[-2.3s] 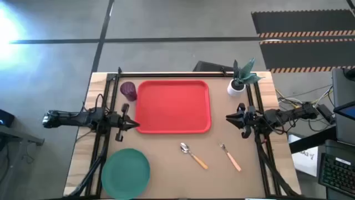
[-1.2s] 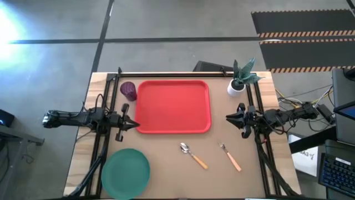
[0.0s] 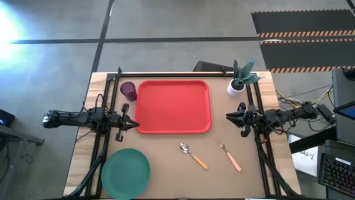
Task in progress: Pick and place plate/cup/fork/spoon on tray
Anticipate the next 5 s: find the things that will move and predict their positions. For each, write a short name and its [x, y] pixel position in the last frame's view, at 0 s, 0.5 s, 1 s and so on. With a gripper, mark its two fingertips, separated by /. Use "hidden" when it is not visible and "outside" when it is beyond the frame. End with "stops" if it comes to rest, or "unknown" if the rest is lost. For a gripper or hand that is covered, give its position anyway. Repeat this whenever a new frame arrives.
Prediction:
left gripper: [140, 124]/[140, 125] [140, 124]/[140, 125] [128, 112]/[128, 113] [114, 98]/[115, 100] [111, 92]/[112, 96] [114, 89]/[111, 98] [111, 87]/[108, 97] [106, 88]/[103, 97] stops
right gripper: [226, 114]/[226, 117] [229, 110]/[229, 112] [232, 106]/[232, 108] [235, 103]/[235, 104] [238, 99]/[238, 101] [244, 96]/[244, 101] [243, 107]/[238, 113] [226, 137]/[220, 143] [231, 146]/[223, 152] [233, 152]/[226, 157] [233, 153]/[227, 158]

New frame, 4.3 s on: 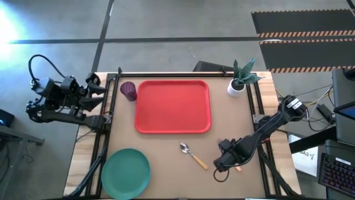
fork with wooden handle: [231, 157] [231, 157] [231, 157] [231, 157] [221, 146] [199, 116] [203, 107] [201, 109] [196, 108] [198, 108] [200, 107]
right gripper: [234, 151]/[226, 157] [233, 153]/[227, 158] [233, 154]/[228, 158] [232, 156]/[229, 158] [223, 145]/[220, 147] [201, 118]/[198, 118] [205, 108]/[201, 109] [202, 110]/[199, 111] stops

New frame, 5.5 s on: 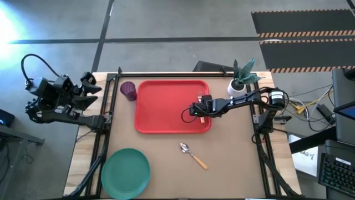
left gripper: [102, 88]/[99, 97] [101, 88]/[98, 97] [101, 88]/[98, 97] [100, 88]/[96, 97] [96, 88]/[92, 97] [94, 89]/[89, 98] stops
right gripper: [202, 108]/[199, 109] [204, 107]/[196, 109] [203, 105]/[195, 108] [204, 112]/[196, 117] [204, 130]/[196, 135] [200, 141]/[192, 147] [199, 146]/[191, 152] [198, 149]/[191, 155] [197, 152]/[190, 158] [196, 154]/[191, 158] [196, 155]/[192, 158]

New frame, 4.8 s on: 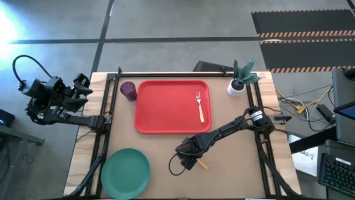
spoon with wooden handle: [194, 156] [194, 156] [189, 152] [180, 146] [177, 116] [181, 106] [185, 102] [189, 103] [190, 105] [191, 107] [191, 109]
right gripper: [196, 154]/[192, 158] [195, 155]/[192, 157] [190, 151]/[188, 154] [183, 146]/[180, 148] [179, 117]/[176, 118] [183, 106]/[180, 108] [187, 102]/[184, 103] [191, 103]/[187, 104] [192, 105]/[187, 106] [194, 107]/[187, 108] [195, 108]/[187, 110]

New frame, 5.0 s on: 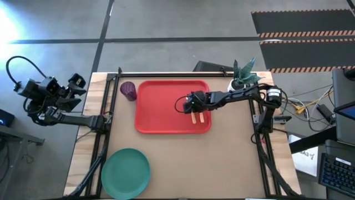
purple cup: [129, 91] [129, 91] [129, 91] [129, 91] [129, 91] [129, 91] [129, 91] [129, 91] [136, 84] [143, 81] [146, 83]
left gripper: [87, 92]/[82, 100] [95, 88]/[93, 96] [103, 84]/[104, 91] [113, 86]/[118, 95] [123, 89]/[129, 98] [125, 87]/[129, 97] [125, 88]/[128, 97] [125, 90]/[127, 96] [133, 84]/[134, 87] [141, 80]/[142, 84] [146, 83]/[147, 86]
right gripper: [195, 108]/[187, 110] [188, 101]/[182, 105] [182, 94]/[176, 100] [175, 97]/[171, 103] [172, 104]/[171, 110] [174, 109]/[173, 116] [174, 108]/[173, 115] [173, 108]/[173, 114] [172, 107]/[172, 113] stops

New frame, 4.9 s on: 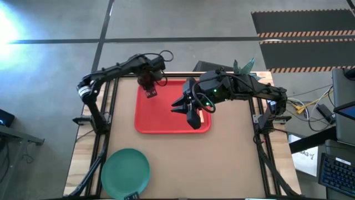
left gripper: [145, 82]/[146, 86] [147, 85]/[148, 88] [147, 87]/[148, 90] [146, 88]/[147, 91] [146, 88]/[147, 92] [145, 86]/[147, 93] [144, 85]/[147, 94] [135, 93]/[138, 102] [123, 103]/[127, 112] [114, 115]/[118, 125] [118, 132]/[121, 142]

